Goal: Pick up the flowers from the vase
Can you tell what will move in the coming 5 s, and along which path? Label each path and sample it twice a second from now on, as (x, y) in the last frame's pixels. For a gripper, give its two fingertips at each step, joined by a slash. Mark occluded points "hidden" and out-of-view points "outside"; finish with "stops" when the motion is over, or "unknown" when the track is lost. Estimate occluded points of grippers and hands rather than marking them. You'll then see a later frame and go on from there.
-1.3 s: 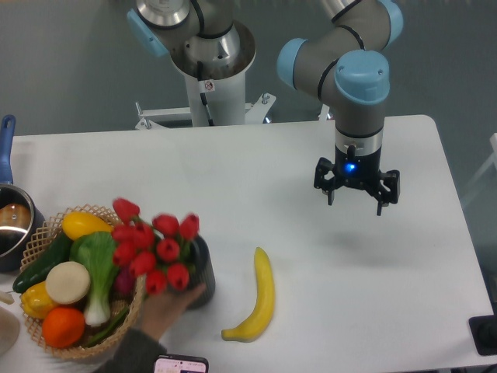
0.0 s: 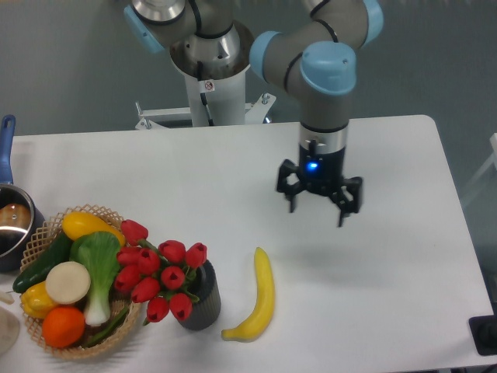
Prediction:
red tulip bouquet: (163, 274) (163, 274) (163, 274) (160, 274) (159, 273) (163, 274) (162, 275) (168, 272) (170, 254) (178, 242) (213, 222)
gripper: (340, 221)/(295, 209) (264, 244)/(222, 220) (208, 257)/(169, 227) (191, 275)/(153, 240) (191, 275)/(153, 240) (215, 277)/(175, 243) (203, 290)/(165, 255) (187, 275)/(187, 275) (189, 256)/(189, 256) (194, 244)/(194, 244) (222, 231)/(222, 231)

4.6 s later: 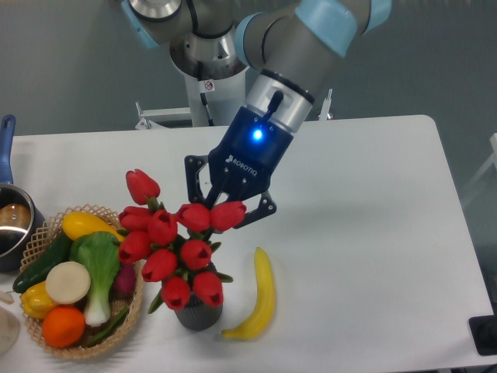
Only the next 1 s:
red tulip bouquet: (180, 239) (222, 217) (337, 220)
gripper: (196, 242)/(196, 242) (235, 223)/(235, 223) (347, 220)/(347, 220)

